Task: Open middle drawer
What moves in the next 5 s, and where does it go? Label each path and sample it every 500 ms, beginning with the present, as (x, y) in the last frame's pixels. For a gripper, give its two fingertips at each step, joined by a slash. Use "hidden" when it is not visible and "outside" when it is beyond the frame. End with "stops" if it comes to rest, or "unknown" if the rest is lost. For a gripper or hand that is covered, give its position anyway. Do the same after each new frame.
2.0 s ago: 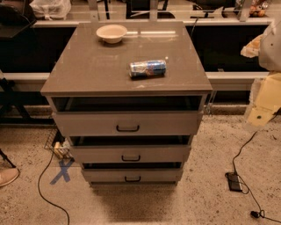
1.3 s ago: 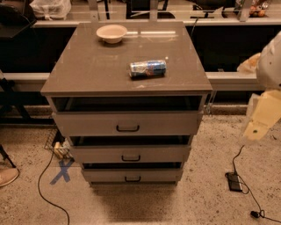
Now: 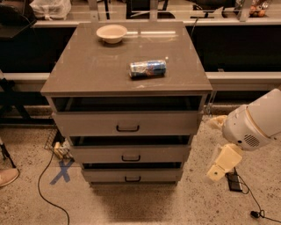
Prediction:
robot gripper: (206, 123)/(209, 181) (191, 135)/(193, 190) (167, 147)/(165, 200) (169, 145)/(165, 197) (169, 146)/(164, 197) (165, 145)/(161, 195) (163, 143)/(160, 191) (162, 144)/(160, 191) (160, 143)/(159, 189) (157, 142)/(157, 185) (153, 139)/(154, 180)

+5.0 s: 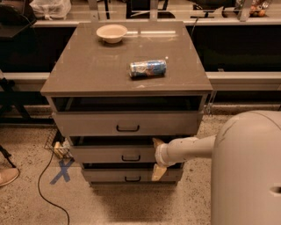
robot gripper: (153, 139)/(154, 180) (149, 138)/(149, 174) (146, 142)/(145, 164) (148, 145)/(146, 160) (148, 145)/(147, 159) (148, 146)/(147, 160) (148, 146)/(148, 161) (148, 146)/(148, 161) (148, 146)/(148, 161) (149, 146)/(149, 171) (151, 139)/(151, 180)

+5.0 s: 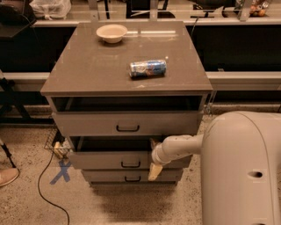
grey drawer with black handle: (130, 154) (130, 154) (130, 154) (130, 155) (130, 159) stops
robot gripper: (151, 139)/(151, 180) (151, 142)/(150, 181) (152, 147)/(151, 181) (152, 150)/(150, 172) (152, 155)/(151, 172) (153, 160)/(151, 174) (153, 160)/(151, 174) (153, 160)/(151, 175) (152, 158)/(151, 177) (153, 150)/(153, 187) (155, 150)/(157, 193)

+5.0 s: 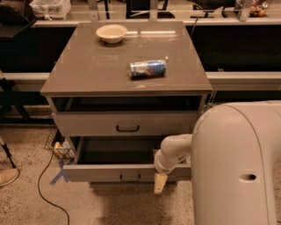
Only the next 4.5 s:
grey drawer with black handle: (130, 161) (130, 162) (130, 165) (130, 170) stops
robot gripper: (155, 150)/(157, 193) (157, 160)/(159, 193) (159, 168)/(160, 189) (161, 177)/(162, 193) (163, 180)/(163, 195) (163, 180)/(164, 197) (164, 181)/(166, 204) (167, 171)/(169, 216) (182, 164)/(182, 216) (195, 160)/(194, 215)

